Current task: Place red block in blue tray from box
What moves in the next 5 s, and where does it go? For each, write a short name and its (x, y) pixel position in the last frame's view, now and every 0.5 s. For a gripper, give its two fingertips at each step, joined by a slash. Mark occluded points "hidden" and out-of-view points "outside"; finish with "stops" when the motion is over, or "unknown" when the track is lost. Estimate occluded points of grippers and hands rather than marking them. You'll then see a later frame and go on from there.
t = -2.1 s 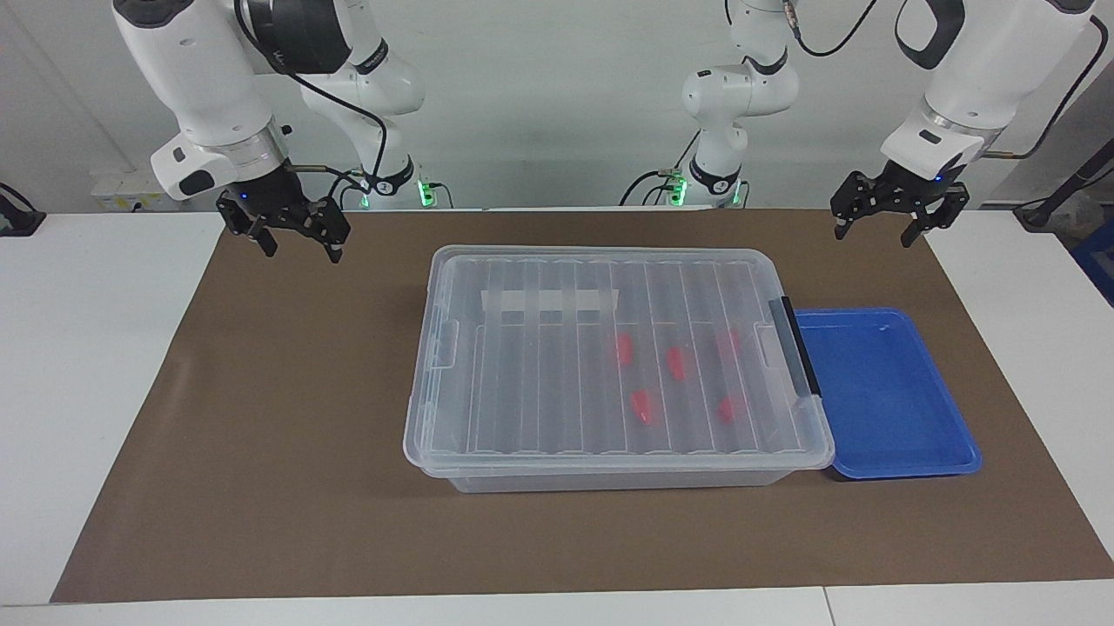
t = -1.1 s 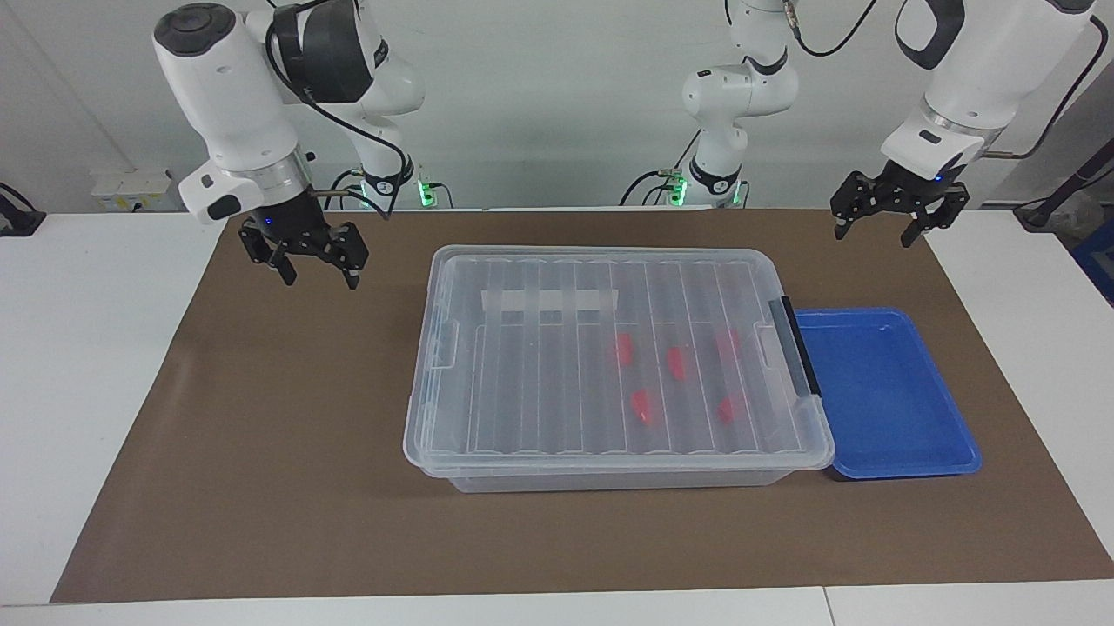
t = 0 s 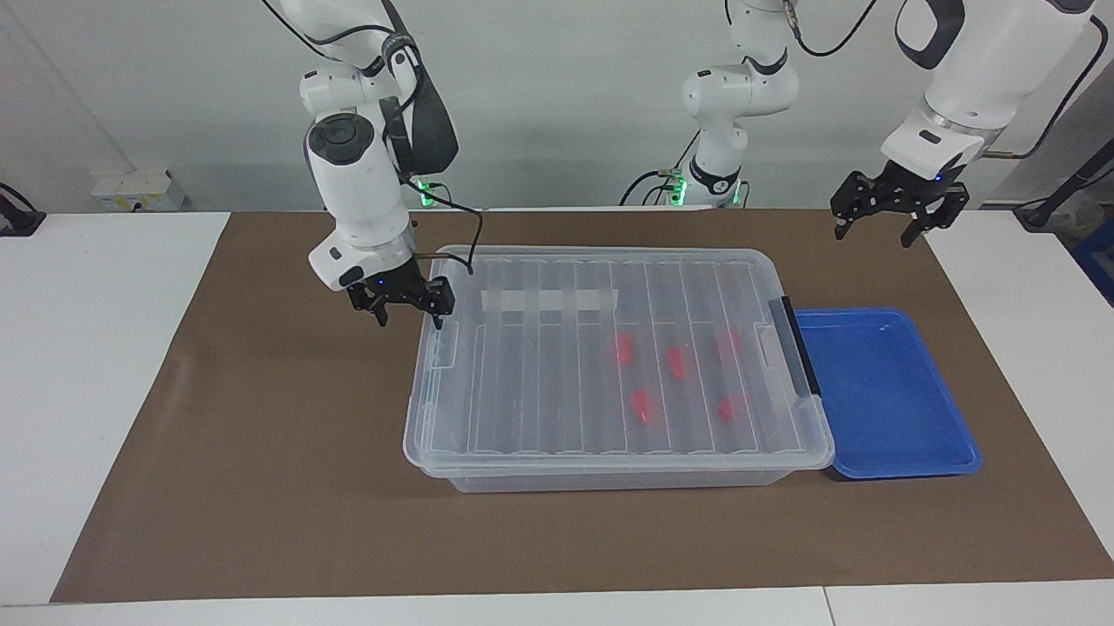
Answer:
clear plastic box lid: (611, 355) (576, 355) (514, 355) (472, 355) stops
robot's left gripper: (844, 234)/(905, 241) (844, 234)/(905, 241) (844, 234)/(905, 241) (844, 234)/(905, 241) (841, 231)/(902, 238) (828, 220)/(889, 226) (747, 258)/(802, 255) (698, 335)/(747, 329) (673, 367)/(717, 360) (661, 371)/(705, 367) (668, 369)/(691, 366)
robot's right gripper: (383, 322)/(434, 326) (349, 329)/(401, 328) (284, 339)/(339, 329) (245, 342)/(301, 326) (234, 340)/(292, 323) (247, 309)/(309, 306) (257, 278)/(318, 286) (259, 267)/(322, 274) (261, 264)/(324, 271) (258, 255)/(321, 262) (254, 255)/(317, 262)

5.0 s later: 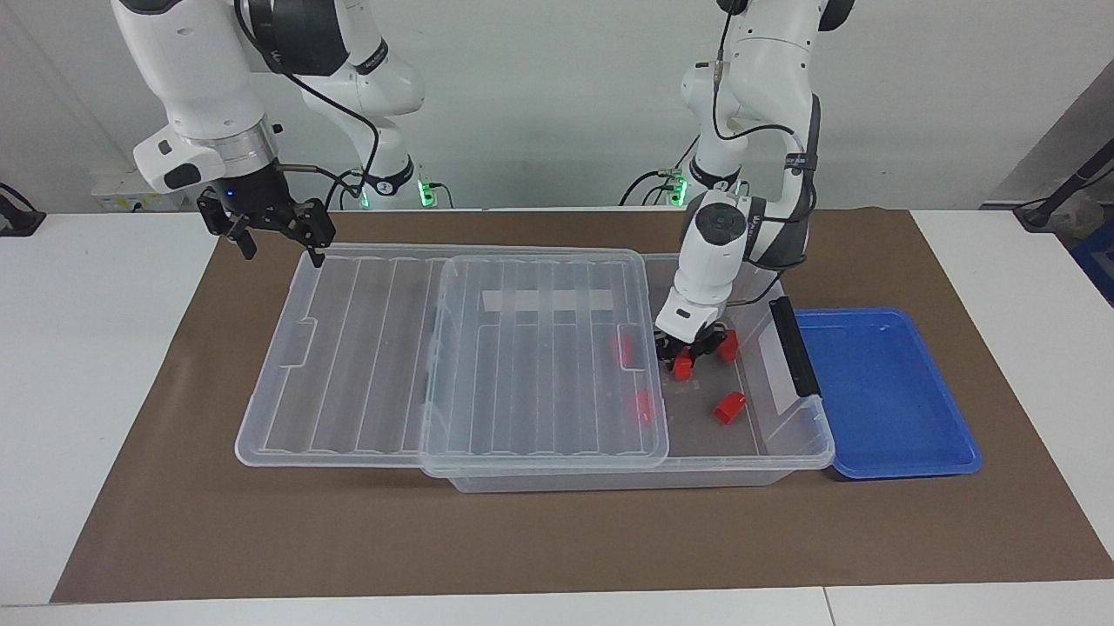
red block: (682, 363) (745, 314) (869, 332) (895, 365) (879, 379) (866, 384) stops
robot's left gripper: (668, 369)/(691, 366) (720, 317)/(738, 312) (872, 323)/(892, 324) (880, 371)/(900, 371) (871, 378)/(889, 378) (852, 384)/(870, 384) (854, 385)/(872, 384) (864, 357)/(916, 357) (881, 231)/(945, 231) (855, 220)/(918, 222) (844, 224)/(905, 221)
robot's right gripper: (254, 255)/(317, 262) (254, 255)/(317, 262) (254, 255)/(317, 262) (254, 255)/(317, 262) (254, 255)/(317, 262) (244, 254)/(307, 263) (244, 254)/(307, 263) (244, 254)/(307, 263) (243, 254)/(306, 263) (236, 262)/(296, 272) (233, 315)/(246, 318)

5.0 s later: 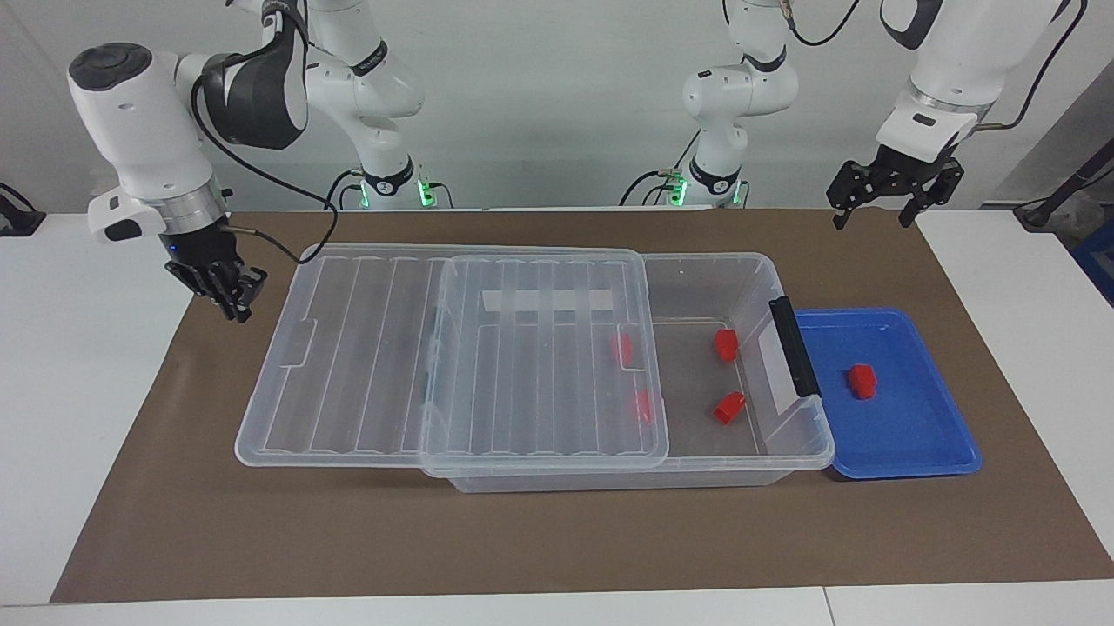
clear plastic box lid: (463, 355) (463, 355) (463, 355) (467, 355) (507, 355) (568, 355) (594, 355) (603, 355) stops
robot's right gripper: (233, 315)/(246, 318) (225, 358)/(225, 358) (234, 365)/(234, 365) (244, 366)/(245, 366) (308, 366)/(308, 366) (372, 360)/(372, 360) (397, 355)/(397, 355) (405, 353)/(406, 353) (408, 353)/(408, 353) (412, 352)/(413, 352) (385, 342)/(386, 342)

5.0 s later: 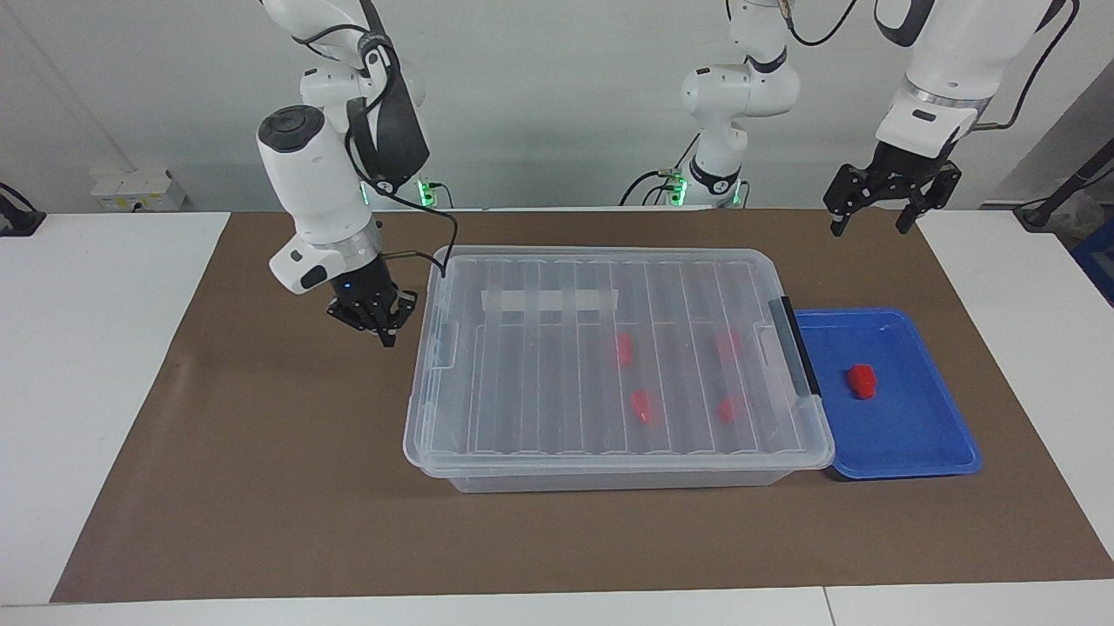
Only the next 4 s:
robot's right gripper: (385, 342)/(386, 342) (312, 320)/(353, 323) (257, 278)/(318, 285) (252, 274)/(314, 281) (252, 273)/(315, 280) (254, 270)/(317, 275) (258, 252)/(320, 257) stops

